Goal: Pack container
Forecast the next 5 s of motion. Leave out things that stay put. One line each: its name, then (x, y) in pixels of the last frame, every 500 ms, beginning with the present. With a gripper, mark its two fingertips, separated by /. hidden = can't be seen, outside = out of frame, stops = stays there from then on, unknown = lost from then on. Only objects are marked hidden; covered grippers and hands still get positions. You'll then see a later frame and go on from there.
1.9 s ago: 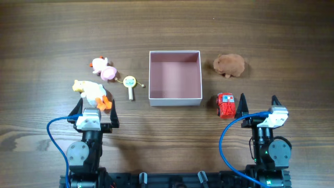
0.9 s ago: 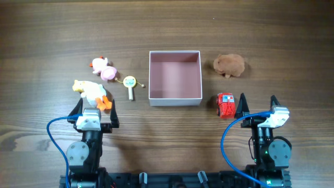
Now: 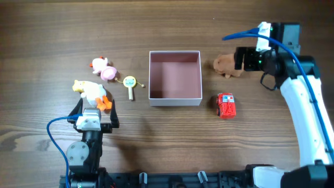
red toy truck: (226, 105) (226, 105) (227, 105) (231, 90) (197, 68) (180, 75) (182, 81) (185, 84) stops
robot's right gripper: (235, 59)/(263, 59) (221, 85)/(247, 84) (221, 104)/(242, 105) (227, 88)/(238, 88) (192, 61)/(204, 58) (174, 72)/(187, 69) (177, 78)/(189, 76) (181, 81)/(194, 79) stops

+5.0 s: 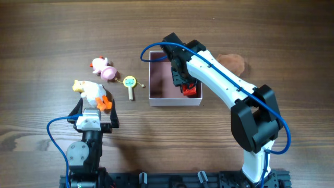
robot's right gripper: (183, 81)/(196, 79) (183, 82)/(198, 79) (180, 80)/(198, 77) (191, 60)/(191, 60) (184, 76)/(184, 76) (176, 74)/(176, 74) (178, 81)/(178, 81) (184, 83)/(184, 82) (188, 81)/(188, 80) (185, 77)/(185, 77) (175, 76)/(175, 75)

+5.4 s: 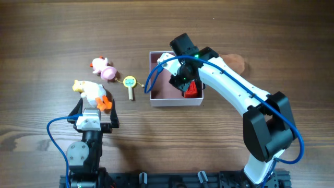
brown plush animal: (229, 65) (229, 65) (229, 65) (229, 65) (229, 65) (229, 65) (229, 65) (229, 65) (229, 66) (228, 67) (227, 57)
robot's right gripper: (177, 81)/(177, 81) (182, 83)/(182, 83) (188, 85)/(188, 85) (178, 58)/(184, 53) (236, 41)/(261, 42) (231, 65)/(252, 52) (226, 64)/(242, 46) (225, 70)/(238, 55) (225, 70)/(238, 57) (226, 70)/(235, 61) (230, 63)/(230, 63)

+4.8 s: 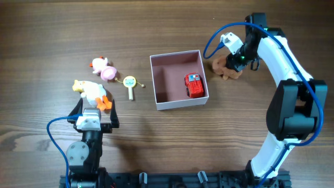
red toy truck: (194, 86) (194, 86) (194, 86) (194, 86) (194, 86) (195, 88) (195, 88) (195, 88) (194, 90) (194, 93) (194, 93)
brown plush animal: (228, 67) (227, 46) (201, 46) (183, 60) (182, 66) (181, 69) (181, 70) (181, 69) (181, 70) stops
robot's right gripper: (229, 66)/(231, 64) (230, 47)/(231, 46) (192, 49)/(192, 48) (186, 61)/(186, 60) (186, 65)/(187, 64) (185, 71)/(187, 61) (186, 52)/(191, 44) (193, 35)/(193, 35) (196, 46)/(196, 46) (198, 51)/(198, 51) (212, 35)/(229, 33)

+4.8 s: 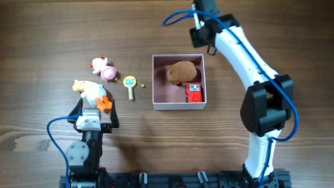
robot's left gripper: (83, 99)/(112, 101) (83, 99)/(112, 101) (83, 99)/(112, 101) (83, 99)/(112, 101) (83, 99)/(112, 100) (71, 90)/(104, 90) (81, 61)/(110, 61) (93, 76)/(118, 68) (73, 89)/(95, 73) (85, 102)/(103, 87) (94, 96)/(99, 92)
robot's right gripper: (202, 37)/(209, 35) (224, 38)/(247, 37) (240, 36)/(265, 38) stops

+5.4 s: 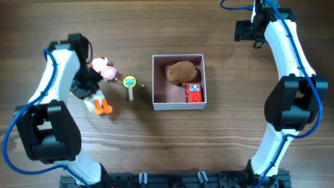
white plush duck with orange feet: (92, 98) (124, 54) (176, 65) (169, 76) (163, 85) stops
robot's left gripper: (94, 97)/(94, 97) (126, 55)/(126, 55) (176, 67)/(176, 67) (168, 81)/(168, 81) (165, 86)/(165, 86) (165, 85)/(166, 85) (155, 88)/(171, 89) (130, 63)/(143, 60) (95, 68)/(108, 57) (102, 85)/(116, 73) (109, 78)/(110, 78)

